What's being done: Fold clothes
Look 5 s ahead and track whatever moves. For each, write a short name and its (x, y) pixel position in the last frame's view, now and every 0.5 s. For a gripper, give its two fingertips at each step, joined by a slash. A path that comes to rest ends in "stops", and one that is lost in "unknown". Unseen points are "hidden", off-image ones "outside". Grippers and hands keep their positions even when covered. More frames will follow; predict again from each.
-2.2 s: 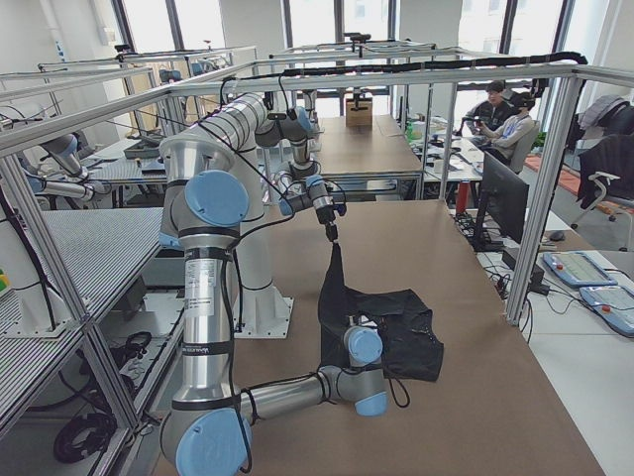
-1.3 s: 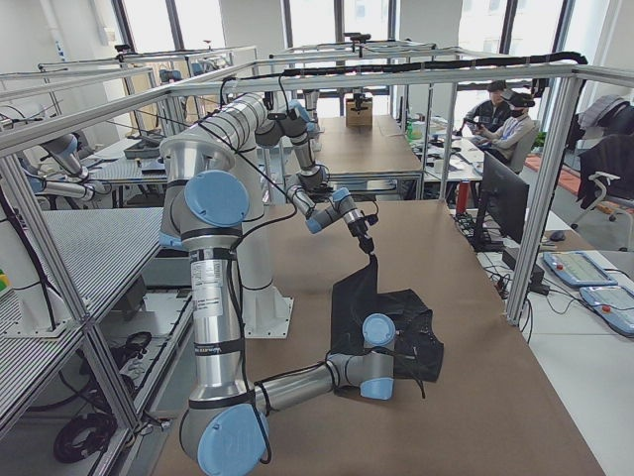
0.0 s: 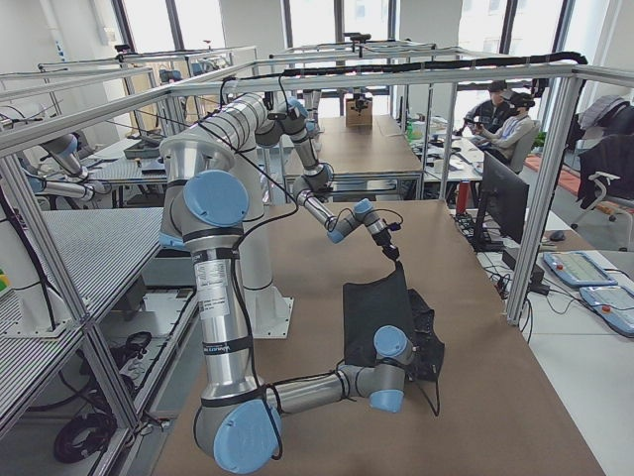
black shirt: (389, 327) (391, 329) (392, 331) (393, 333) (393, 333) (394, 334) (396, 336) stops
left gripper: (409, 365)/(411, 363) (418, 368)/(420, 366) (427, 371)/(429, 369) (434, 374)/(436, 372) (436, 377)/(438, 375) (436, 374)/(440, 370) (434, 371)/(439, 366) (428, 367)/(434, 363) (416, 368)/(423, 364) (399, 374)/(406, 371) (384, 378)/(391, 375)
right gripper: (396, 262)/(399, 261) (399, 263)/(402, 262) (403, 264)/(406, 263) (405, 265)/(408, 264) (405, 265)/(408, 264) (405, 265)/(408, 264) (405, 265)/(409, 264) (405, 265)/(413, 264) (405, 264)/(415, 263) stops

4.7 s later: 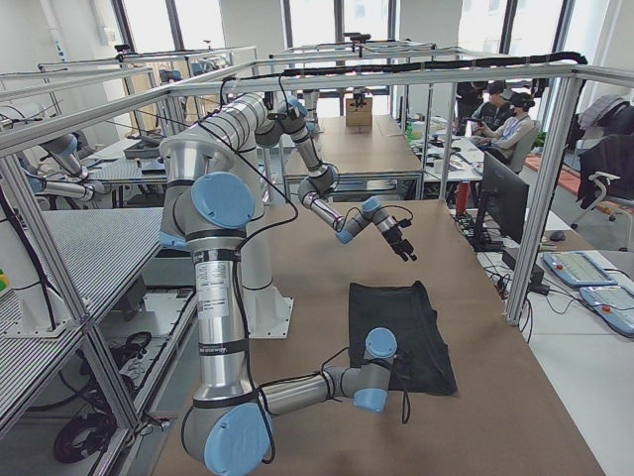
black shirt: (398, 340) (398, 340) (398, 340) (394, 339) (388, 338) (364, 337) (349, 336) (344, 337) stops
left gripper: (390, 377)/(398, 374) (379, 379)/(385, 377) (367, 382)/(371, 380) (354, 375)/(357, 373) (340, 363)/(343, 361) (307, 347)/(310, 345) (298, 337)/(302, 335) (308, 333)/(315, 331) (323, 337)/(331, 334) (342, 344)/(350, 341) (351, 348)/(359, 345)
right gripper: (406, 261)/(416, 259) (406, 261)/(416, 259) (405, 261)/(415, 260) (405, 260)/(415, 259) (405, 260)/(415, 259) (405, 259)/(415, 258) (403, 259)/(413, 258) (400, 260)/(409, 259) (386, 267)/(394, 265) (367, 276)/(374, 274) (357, 281)/(363, 279)

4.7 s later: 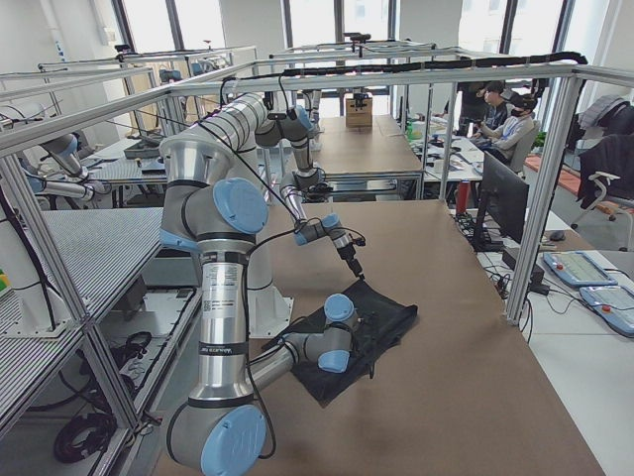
black shirt: (342, 337) (342, 337) (342, 337) (345, 334) (349, 329) (364, 320) (379, 317) (393, 317) stops
left gripper: (351, 347)/(359, 344) (352, 348)/(360, 345) (353, 349)/(361, 346) (354, 349)/(362, 346) (354, 349)/(362, 346) (354, 349)/(362, 346) (354, 349)/(362, 346) (354, 348)/(362, 345) (355, 340)/(362, 336) (356, 331)/(363, 327) (353, 328)/(359, 323)
right gripper: (359, 280)/(365, 278) (356, 282)/(361, 280) (353, 283)/(357, 281) (358, 278)/(362, 276) (364, 272)/(367, 270) (388, 269)/(391, 267) (412, 274)/(415, 272) (435, 280)/(438, 278) (434, 278)/(438, 275) (431, 274)/(435, 271) (429, 272)/(433, 269)

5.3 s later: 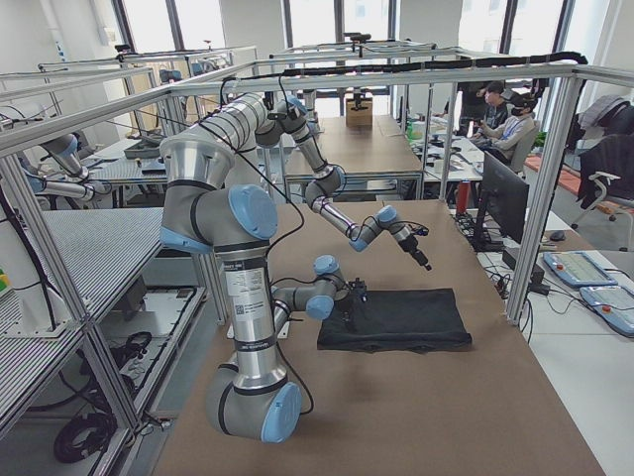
left gripper: (349, 329)/(354, 324) (345, 338)/(348, 334) (346, 346)/(348, 341) (347, 353)/(350, 350) (353, 358)/(356, 356) (358, 366)/(362, 363) (365, 357)/(368, 353) (372, 349)/(375, 344) (377, 345)/(379, 340) (378, 349)/(381, 344) (384, 349)/(387, 345)

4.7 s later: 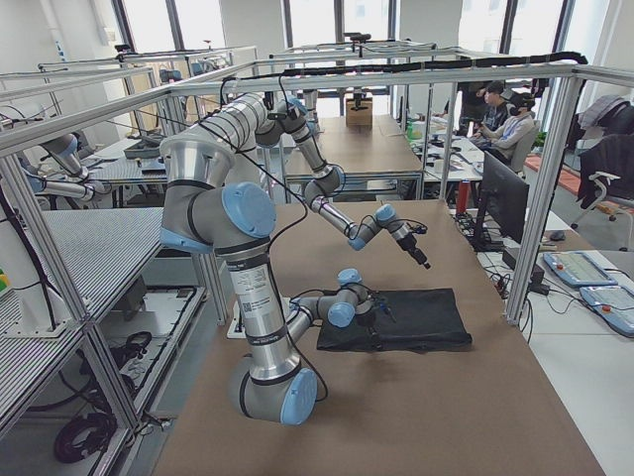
left gripper: (378, 350)/(381, 346) (389, 347)/(392, 343) (400, 345)/(402, 340) (410, 342)/(412, 337) (416, 345)/(418, 341) (421, 348)/(424, 345) (427, 361)/(430, 357) (431, 364)/(434, 359) (430, 349)/(434, 345) (430, 335)/(434, 332) (423, 337)/(428, 334)

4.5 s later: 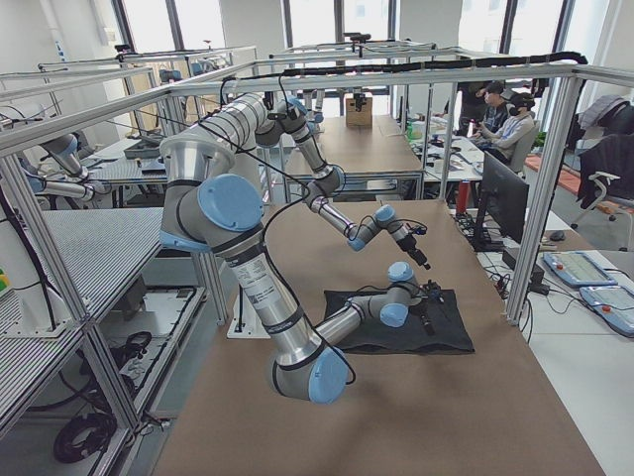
left gripper: (430, 335)/(434, 332) (423, 337)/(428, 334) (417, 338)/(423, 335) (411, 340)/(417, 337) (394, 331)/(401, 328) (360, 327)/(368, 324) (328, 331)/(336, 329) (322, 336)/(329, 334) (320, 341)/(326, 339) (321, 345)/(325, 343) (324, 341)/(327, 340)

